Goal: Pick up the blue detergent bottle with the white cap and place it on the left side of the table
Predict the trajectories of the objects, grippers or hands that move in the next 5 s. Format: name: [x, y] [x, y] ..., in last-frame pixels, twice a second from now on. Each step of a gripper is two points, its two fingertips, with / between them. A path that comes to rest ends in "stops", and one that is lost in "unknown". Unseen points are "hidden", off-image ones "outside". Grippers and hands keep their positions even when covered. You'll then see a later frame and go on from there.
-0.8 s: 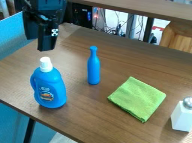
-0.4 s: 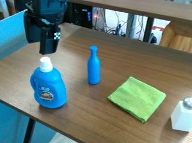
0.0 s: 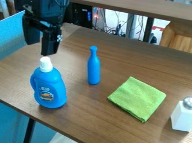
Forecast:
blue detergent bottle with white cap: [49, 84] [49, 84] [49, 82] [49, 77] [42, 65] [23, 49] [9, 49] [13, 49] [8, 54] [3, 58] [2, 60]
black robot gripper: [33, 43]/[49, 55] [34, 53]/[51, 64] [36, 57]/[51, 67] [38, 53]/[51, 61] [32, 41]/[41, 47] [12, 22]/[18, 28] [2, 24]/[6, 29] [4, 26]/[10, 31] [2, 31]/[5, 36] [0, 35]/[1, 41] [0, 34]/[0, 40]

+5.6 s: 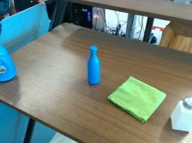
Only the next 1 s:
black robot gripper: [0, 31]/[0, 39] [20, 36]/[21, 45] [32, 40]/[34, 48]

